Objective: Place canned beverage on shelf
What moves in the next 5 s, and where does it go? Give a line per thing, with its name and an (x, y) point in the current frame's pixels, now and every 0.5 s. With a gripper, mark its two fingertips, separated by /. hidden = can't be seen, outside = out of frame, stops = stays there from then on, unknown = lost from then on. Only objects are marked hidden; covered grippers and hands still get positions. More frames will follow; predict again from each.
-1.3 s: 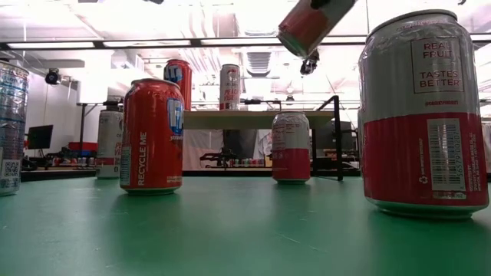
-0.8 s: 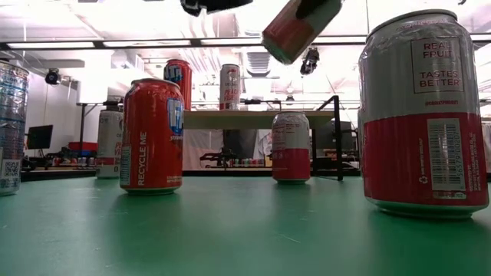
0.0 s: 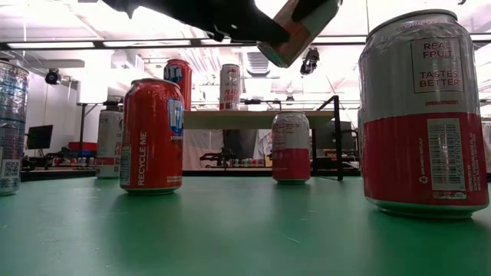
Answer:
white and pink beverage can: (300, 25) (286, 21) (273, 17) (262, 13) hidden hidden hidden hidden hidden (262, 57) (266, 67)
robot's left gripper: (273, 37)/(283, 35) (280, 40)/(290, 41) (268, 42)/(281, 44) (236, 14)/(250, 11) outside outside outside outside outside outside outside
robot's right gripper: (294, 16)/(293, 28) (291, 16)/(290, 29) outside/(285, 12) outside outside outside outside outside outside (241, 32)/(247, 44) (253, 64)/(260, 74)

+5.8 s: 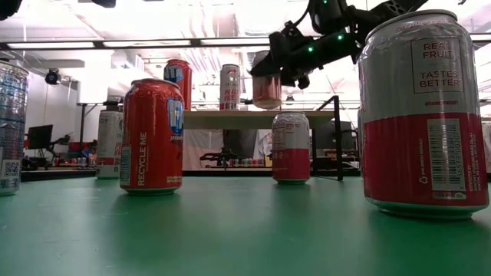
robot's right gripper: (251, 72)/(261, 81) (253, 80)/(263, 88) (253, 81)/(265, 90) (255, 75)/(269, 85) (254, 60)/(268, 70) (251, 38)/(266, 53) (247, 28)/(260, 47) (255, 41)/(257, 42) (257, 43)/(257, 43) (256, 50)/(256, 50) (266, 60)/(266, 60)

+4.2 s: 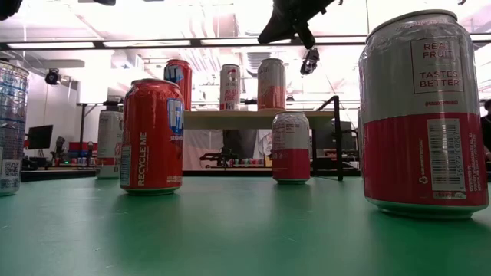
robot's right gripper: (258, 43)/(258, 43) (262, 55)/(262, 55) (268, 61)/(269, 61) (274, 52)/(274, 52) (299, 57)/(299, 57) (285, 75)/(285, 75) (290, 70)/(290, 70) (266, 46)/(266, 46) (261, 59)/(261, 60) (264, 62)/(265, 62) (264, 54)/(264, 54)

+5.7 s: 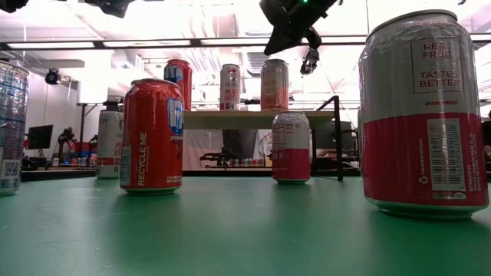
robot's right gripper: (264, 56)/(265, 56) (264, 66)/(264, 66) (267, 60)/(267, 61) (263, 46)/(263, 46) (266, 49)/(266, 49) (277, 59)/(278, 59) (275, 66)/(275, 66) (270, 48)/(271, 48) (247, 53)/(247, 53) (251, 64)/(251, 64) (253, 65)/(253, 65)

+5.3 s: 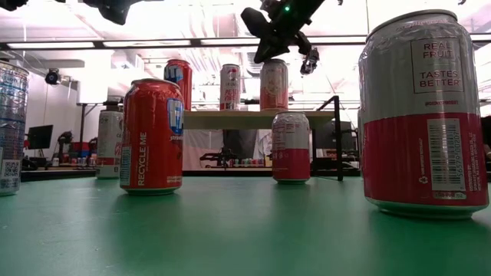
robot's right gripper: (255, 67)/(256, 67) (260, 43)/(260, 43) (268, 58)/(268, 58) (272, 68)/(272, 68) (273, 70)/(273, 70) (283, 78)/(283, 78) (293, 84)/(293, 84) (288, 84)/(289, 84) (276, 87)/(276, 87) (269, 87)/(270, 87) (270, 87)/(270, 87)

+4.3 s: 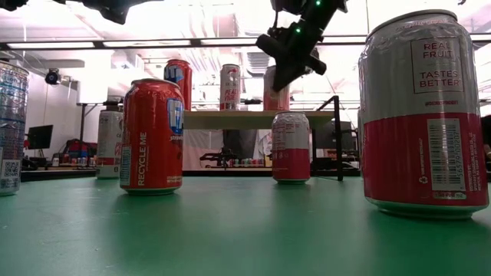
robot's right gripper: (274, 91)/(274, 91) (268, 85)/(268, 85) (269, 85)/(270, 85) (281, 95)/(281, 95) (278, 96)/(278, 96) (274, 103)/(274, 103) (279, 105)/(279, 106) (279, 104)/(279, 104) (256, 73)/(257, 73) (242, 52)/(242, 52) (239, 45)/(240, 46)

